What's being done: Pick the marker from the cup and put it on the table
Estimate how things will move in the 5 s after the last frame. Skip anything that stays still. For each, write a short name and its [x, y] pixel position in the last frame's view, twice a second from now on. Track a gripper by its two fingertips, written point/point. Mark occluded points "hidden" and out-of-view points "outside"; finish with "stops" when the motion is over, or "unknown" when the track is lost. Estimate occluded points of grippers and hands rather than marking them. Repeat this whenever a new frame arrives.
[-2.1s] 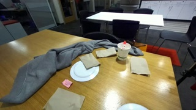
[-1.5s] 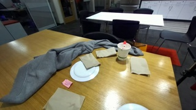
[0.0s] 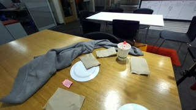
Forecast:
gripper: outside [151, 8]/[136, 7] [149, 16]/[133, 17] [142, 23]/[127, 23] [139, 31]/[125, 30] [138, 33]/[124, 32] [137, 33]/[123, 31] [133, 38]/[123, 37] [133, 41]/[124, 40] [132, 42]/[123, 41] [131, 43]/[123, 42]

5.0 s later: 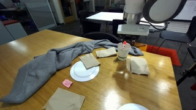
white marker with red dots and red cap: [123, 50] [123, 50] [124, 50] [126, 46] [124, 42] [121, 39] [117, 36] [118, 41] [120, 48] [120, 56] [117, 65]
gripper: [131, 43]/[123, 42] [129, 43]/[125, 43] [127, 43]/[124, 42] [128, 39]/[125, 39] [129, 27]/[126, 27] [121, 17]/[118, 18] [113, 22]/[110, 24] [109, 33]/[107, 35] [110, 42]/[110, 44] [109, 45]/[109, 47] [103, 55]/[104, 57]

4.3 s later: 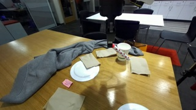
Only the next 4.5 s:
white marker with red dots and red cap: [121, 52] [118, 61] [116, 69] [114, 77] [113, 81] [113, 85] [112, 88] [112, 90] stops
gripper: [109, 45]/[109, 47] [107, 48]/[107, 50] [102, 64]/[103, 66] [102, 74]/[104, 77] [102, 81]/[104, 83] [102, 85]/[104, 88] [98, 84]/[104, 92] [90, 72]/[99, 84] [86, 57]/[97, 70] [90, 42]/[104, 55]

